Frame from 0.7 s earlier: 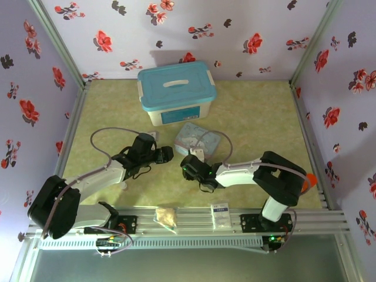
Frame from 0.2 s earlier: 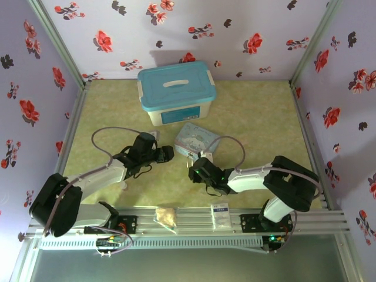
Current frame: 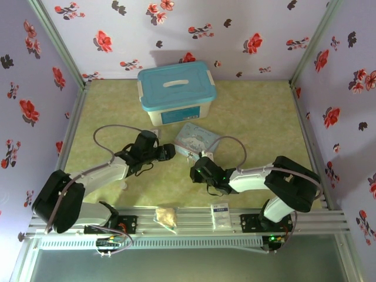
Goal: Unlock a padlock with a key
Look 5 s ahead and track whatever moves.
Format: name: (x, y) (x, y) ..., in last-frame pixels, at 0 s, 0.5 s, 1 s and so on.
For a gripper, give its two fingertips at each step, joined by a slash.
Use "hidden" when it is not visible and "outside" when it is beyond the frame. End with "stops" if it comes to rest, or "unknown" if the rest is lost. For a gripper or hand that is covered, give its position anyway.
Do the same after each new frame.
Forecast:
light blue cartoon tin box: (197, 142) (202, 142) (206, 142) (207, 140) (208, 137) (208, 135) (208, 134) (209, 133) (207, 133) (203, 134) (200, 135)
brass padlock with key: (191, 167) (199, 168) (205, 168) (209, 164) (212, 159) (215, 154) (218, 150) (220, 149) (221, 150) (219, 156) (217, 163)
robot's left gripper: (162, 149)/(174, 147) (166, 142)/(178, 141) (181, 137)/(193, 137) (186, 136)/(194, 137) (186, 135)/(194, 136) (188, 135)/(195, 136) (189, 135)/(195, 136) (189, 134)/(195, 136) (188, 134)/(194, 135) (178, 130)/(185, 131) (172, 130)/(180, 131)
robot's right gripper: (192, 170)/(195, 170) (197, 171)/(199, 171) (205, 171)/(207, 172) (205, 167)/(206, 168) (208, 158)/(209, 159) (213, 152)/(215, 153) (216, 150)/(217, 151) (218, 148)/(219, 149) (218, 149)/(219, 150) (216, 160)/(217, 161) (215, 166)/(217, 167)

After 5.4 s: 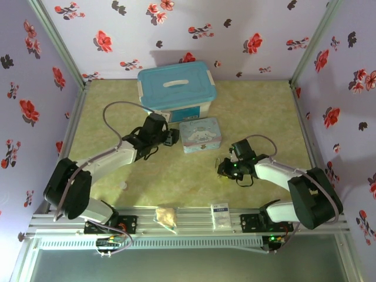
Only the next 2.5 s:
robot's left gripper: (167, 128)/(178, 130) (159, 131)/(171, 133) (138, 127)/(155, 127) (112, 132)/(131, 127) (96, 140)/(117, 135) (98, 135)/(118, 130)
robot's right gripper: (219, 172)/(221, 173) (221, 173)/(227, 175) (227, 166)/(244, 171) (231, 152)/(252, 157) (260, 141)/(281, 147) (257, 133)/(276, 138)

